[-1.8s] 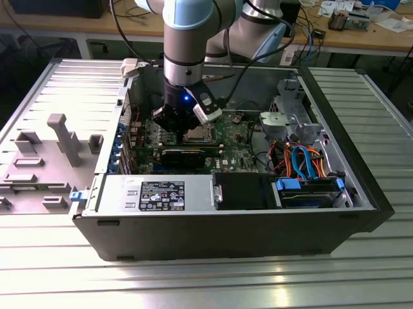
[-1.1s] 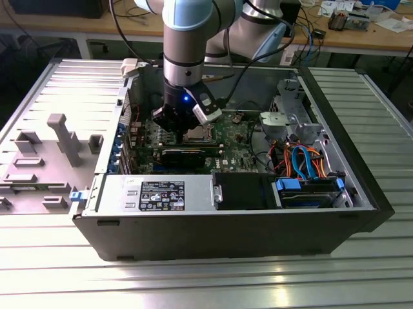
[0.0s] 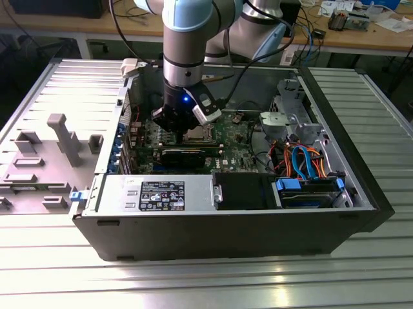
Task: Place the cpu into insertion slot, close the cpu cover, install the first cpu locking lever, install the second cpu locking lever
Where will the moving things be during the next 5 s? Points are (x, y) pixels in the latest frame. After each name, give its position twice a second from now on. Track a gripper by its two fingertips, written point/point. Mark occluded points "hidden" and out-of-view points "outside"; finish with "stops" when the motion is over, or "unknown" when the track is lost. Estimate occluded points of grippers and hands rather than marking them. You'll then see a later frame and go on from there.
black robot gripper: (177, 144)/(181, 144) (177, 144)/(181, 144) (177, 144)/(181, 144) (177, 144)/(181, 144) (177, 144)/(181, 144) (177, 143)/(181, 143) (177, 143)/(180, 143) (177, 144)/(180, 144) (176, 144)/(180, 144) (176, 143)/(179, 143) (176, 136)/(179, 136)

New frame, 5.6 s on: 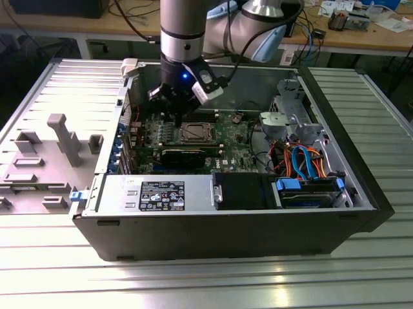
black robot gripper: (176, 127)/(179, 127) (180, 127)/(184, 127) (183, 126)/(186, 126) (185, 126)/(188, 126) (186, 128)/(189, 128) (186, 133)/(189, 133) (186, 136)/(189, 136) (185, 136)/(188, 136) (185, 137)/(188, 137) stops

